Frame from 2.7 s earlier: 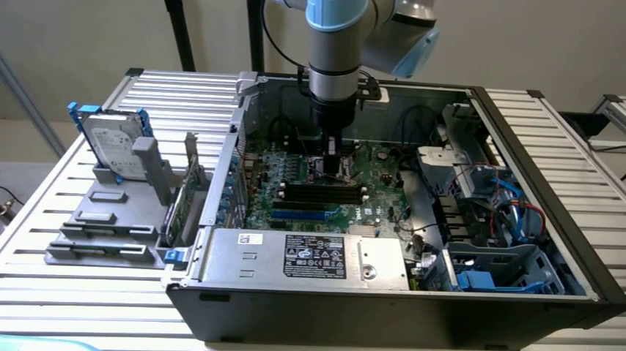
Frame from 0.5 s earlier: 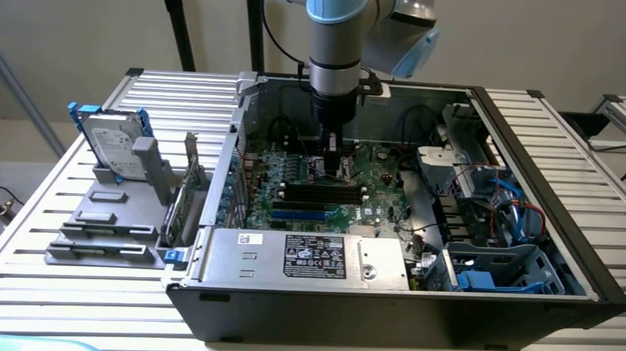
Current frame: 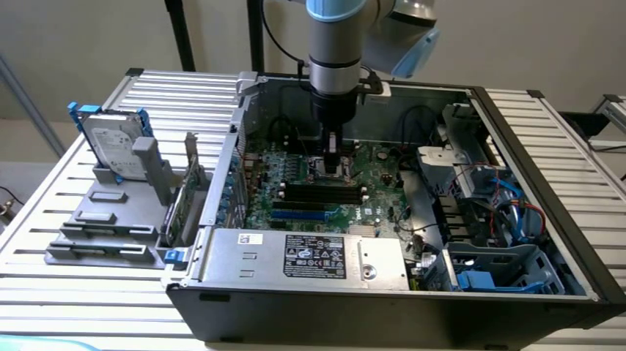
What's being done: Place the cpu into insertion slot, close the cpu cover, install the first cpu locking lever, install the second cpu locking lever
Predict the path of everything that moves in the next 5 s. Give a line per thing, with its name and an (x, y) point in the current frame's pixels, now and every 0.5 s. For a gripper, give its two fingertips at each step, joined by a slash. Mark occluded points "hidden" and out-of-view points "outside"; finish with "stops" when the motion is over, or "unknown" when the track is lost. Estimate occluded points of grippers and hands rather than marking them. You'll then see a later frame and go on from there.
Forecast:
gripper: (330, 174)/(330, 162) (328, 171)/(328, 166) (318, 168)/(318, 167) (307, 163)/(307, 163) (302, 161)/(302, 160) stops

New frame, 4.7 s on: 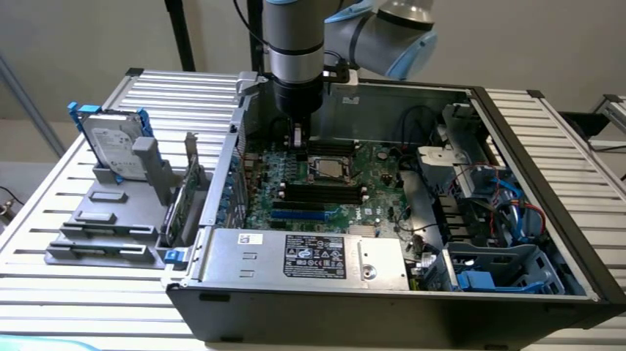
gripper: (302, 160)/(302, 159) (302, 160)/(302, 159) (302, 159)/(302, 159) (306, 156)/(306, 156) (318, 152)/(318, 152) (331, 149)/(331, 149) (342, 148)/(342, 148) (354, 147)/(354, 147) (367, 146)/(367, 146) (379, 146)/(379, 146) (389, 148)/(389, 148)

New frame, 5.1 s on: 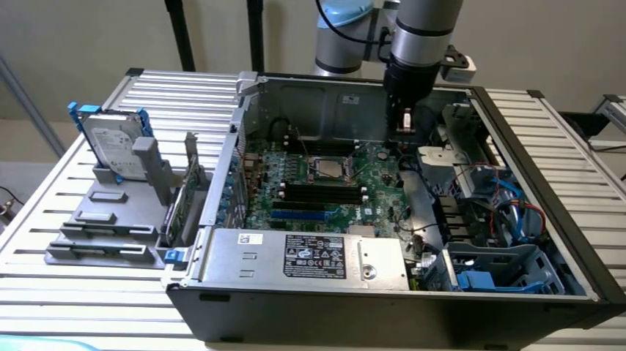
metal CPU cover: (356, 163) (356, 163) (356, 163) (356, 163) (356, 162) (355, 161) (352, 159) (348, 157) (336, 164) (330, 168) (330, 168)
gripper: (390, 149)/(390, 148) (386, 150)/(386, 150) (383, 152)/(383, 152) (379, 153)/(379, 153) (376, 153)/(376, 153) (372, 153)/(372, 153) (367, 152)/(366, 152) (360, 152)/(360, 151) (353, 152)/(353, 151) (346, 152)/(346, 152) (341, 152)/(341, 151)

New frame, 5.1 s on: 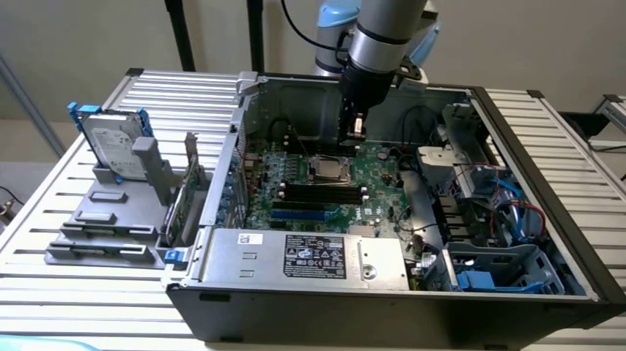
gripper: (340, 152)/(340, 151) (334, 152)/(334, 152) (334, 152)/(334, 152) (330, 152)/(330, 151) (322, 150)/(322, 150) (319, 151)/(319, 151) (317, 155)/(317, 155) (315, 159)/(315, 159) (312, 162)/(312, 162) stops

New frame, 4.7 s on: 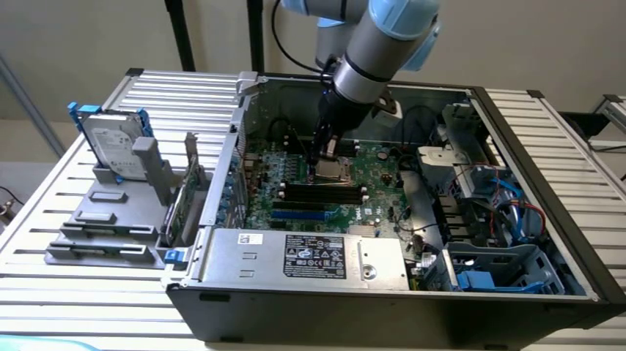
gripper: (311, 164)/(311, 163) (311, 165)/(311, 165) (310, 167)/(310, 167) (309, 168)/(309, 168) (309, 169)/(309, 169) (309, 169)/(309, 169) (309, 164)/(309, 164) (302, 164)/(302, 164) stops

